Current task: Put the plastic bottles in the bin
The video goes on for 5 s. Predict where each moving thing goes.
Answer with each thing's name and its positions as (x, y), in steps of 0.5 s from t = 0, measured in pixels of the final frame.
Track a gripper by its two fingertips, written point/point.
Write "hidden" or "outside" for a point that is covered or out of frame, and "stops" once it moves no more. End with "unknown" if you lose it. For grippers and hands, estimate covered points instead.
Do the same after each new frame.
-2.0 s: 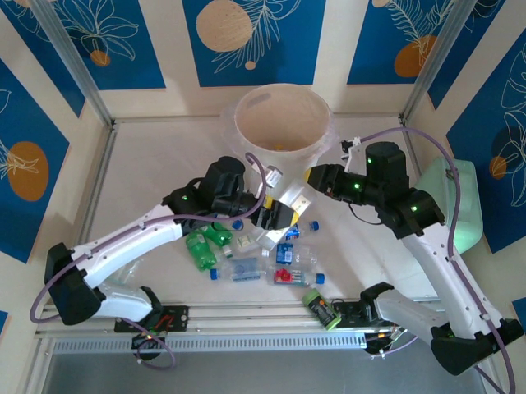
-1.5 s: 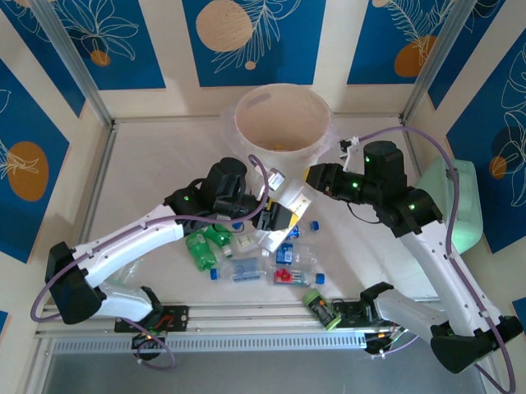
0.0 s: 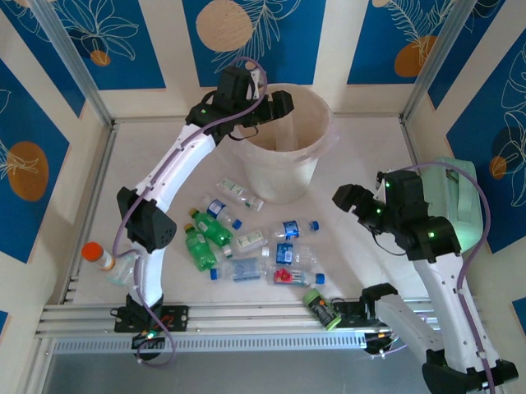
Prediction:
clear square bottle with white cap: (284, 131) (285, 142) stops
green bottle with yellow cap: (200, 249) (200, 249) (200, 249) (200, 249) (200, 249) (200, 249) (202, 244) (209, 212) (216, 181) (238, 145) (271, 106)
water bottle with red flower label: (294, 277) (294, 277) (294, 277) (294, 277) (294, 277) (299, 259) stops
blue-label bottle with white cap: (292, 254) (292, 254) (292, 254) (292, 254) hidden (292, 242) stops
blue-label bottle with blue cap: (293, 229) (293, 229) (293, 229) (293, 229) (293, 229) (292, 220) stops
robot's left gripper: (271, 113)/(291, 105) (246, 113)/(269, 107) (207, 199)/(230, 194) (193, 224)/(218, 215) (179, 246)/(204, 233) (182, 254)/(203, 241) (191, 256)/(208, 245) (192, 251)/(206, 242) (208, 198)/(221, 194) (231, 134)/(247, 135) (271, 105)/(286, 104)
robot's right gripper: (338, 196)/(358, 211) (318, 213)/(342, 221) (292, 268)/(314, 263) (279, 293)/(300, 285) (272, 290)/(291, 284) (278, 262)/(298, 260) (278, 250)/(300, 249) (286, 234)/(307, 236) (281, 205)/(300, 210) (287, 213)/(307, 219) (297, 225)/(317, 233)

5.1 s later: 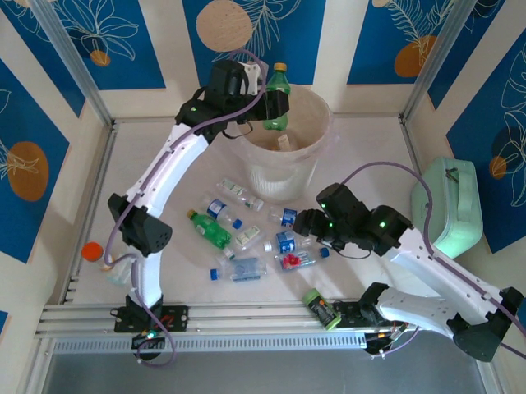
green bottle with yellow cap: (277, 98) (289, 120) (300, 132) stops
water bottle with red flower label: (300, 259) (300, 259) (300, 259) (300, 259) (302, 260) (305, 262) (307, 259) (304, 238) (301, 218) (298, 198) (295, 193)
robot's left gripper: (274, 105)/(289, 103) (270, 109)/(293, 105) (241, 144)/(263, 143) (223, 200)/(241, 197) (224, 201)/(241, 197) (224, 204)/(240, 200) (224, 207)/(240, 203) (224, 207)/(240, 203) (258, 211)/(271, 210) (285, 208)/(289, 208) (289, 210)/(293, 213)
robot's right gripper: (299, 226)/(319, 234) (310, 228)/(330, 238) (317, 239)/(335, 254) (309, 250)/(327, 267) (304, 246)/(321, 265) (303, 247)/(319, 266) (306, 249)/(319, 266) (308, 244)/(320, 258) (301, 203)/(313, 213) (296, 176)/(306, 184) (294, 173)/(303, 181)

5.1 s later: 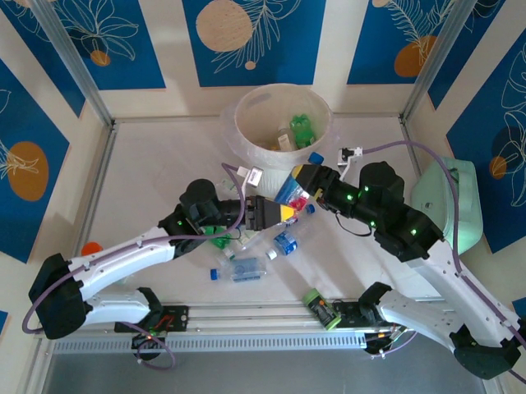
water bottle with red flower label: (295, 192) (294, 195) (293, 198) (293, 198) (290, 183) (285, 140) (286, 101) (292, 109) (282, 122) (272, 136) (272, 136)
robot's left gripper: (290, 209)/(293, 212) (283, 212)/(291, 219) (283, 215)/(291, 221) (283, 214)/(289, 219) (280, 210)/(288, 214) (280, 162)/(290, 164) (277, 118)/(286, 111) (281, 116)/(295, 103) (256, 120)/(272, 113) (234, 183)/(249, 181) (236, 197)/(249, 193)
robot's right gripper: (295, 171)/(304, 179) (295, 177)/(305, 187) (292, 178)/(302, 188) (292, 178)/(302, 188) (313, 168)/(331, 186) (342, 195)/(359, 213) (330, 215)/(347, 232) (317, 224)/(336, 240) (303, 224)/(322, 241) (297, 224)/(314, 240) (297, 226)/(312, 240)

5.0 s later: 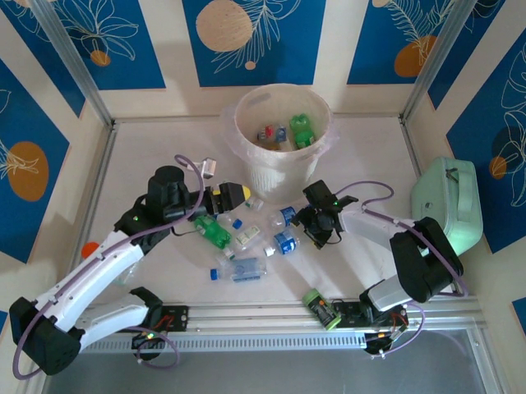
blue-label bottle with white cap: (290, 240) (292, 240) (291, 227) (287, 217) (283, 215) (282, 214) (282, 205) (265, 175) (260, 163) (265, 155) (271, 146)
robot's left gripper: (236, 197)/(249, 193) (236, 202)/(251, 197) (247, 206)/(261, 202) (277, 215)/(288, 217) (284, 217)/(293, 220) (288, 218)/(294, 219) (288, 212)/(294, 213) (265, 179)/(274, 173) (267, 167)/(273, 157) stops
robot's right gripper: (298, 226)/(313, 240) (300, 226)/(312, 237) (298, 211)/(313, 219) (291, 184)/(308, 189) (285, 189)/(302, 193) (283, 188)/(300, 191) (288, 182)/(313, 189) (289, 206)/(309, 208) (259, 205)/(278, 204) (260, 194)/(273, 194) (263, 192)/(270, 192)

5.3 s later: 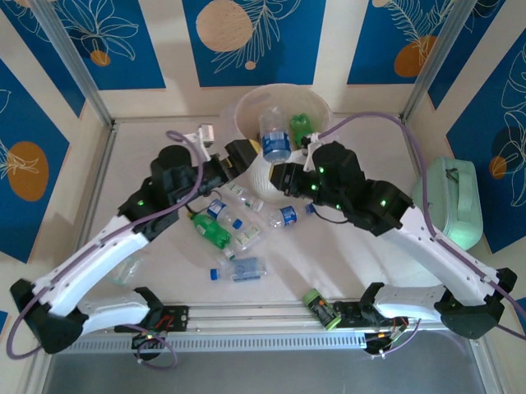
blue-label bottle with white cap: (275, 140) (286, 119) (284, 145) stops
robot's left gripper: (242, 160)/(258, 147) (207, 179)/(232, 173) (199, 188)/(225, 183) (209, 207)/(232, 202) (227, 215)/(245, 210) (227, 217)/(244, 212) stops
robot's right gripper: (274, 171)/(281, 172) (281, 134)/(288, 138) (277, 129)/(294, 136) (306, 195)/(324, 202) (322, 210)/(333, 223) (319, 201)/(326, 217) (314, 203)/(321, 218) (310, 202)/(316, 217) (309, 203)/(315, 215) (309, 206)/(313, 215) (313, 195)/(316, 201)

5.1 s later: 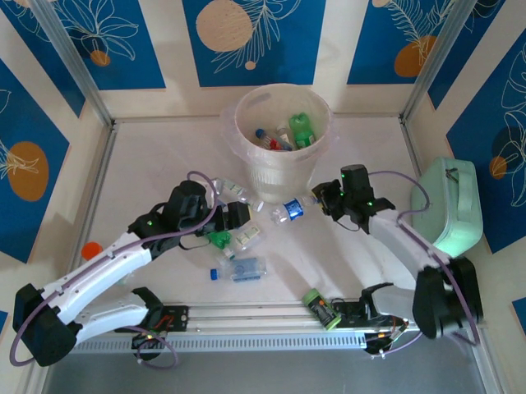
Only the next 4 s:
blue-label bottle with blue cap: (294, 209) (293, 202) (292, 196) (291, 183) (285, 145) (279, 106) (281, 110) (296, 134) (303, 141)
robot's left gripper: (231, 217)/(249, 212) (265, 206)/(276, 201) (283, 205)/(287, 199) (287, 206)/(290, 201) (286, 204)/(289, 200) (279, 145)/(285, 140) (272, 119)/(282, 110) (269, 121)/(284, 107) (207, 146)/(226, 137)
robot's right gripper: (315, 193)/(319, 200) (326, 181)/(330, 186) (316, 165)/(318, 170) (310, 163)/(313, 167) (311, 160)/(317, 170) (342, 181)/(352, 198) (341, 201)/(353, 215) (330, 207)/(344, 221) (293, 218)/(313, 223)

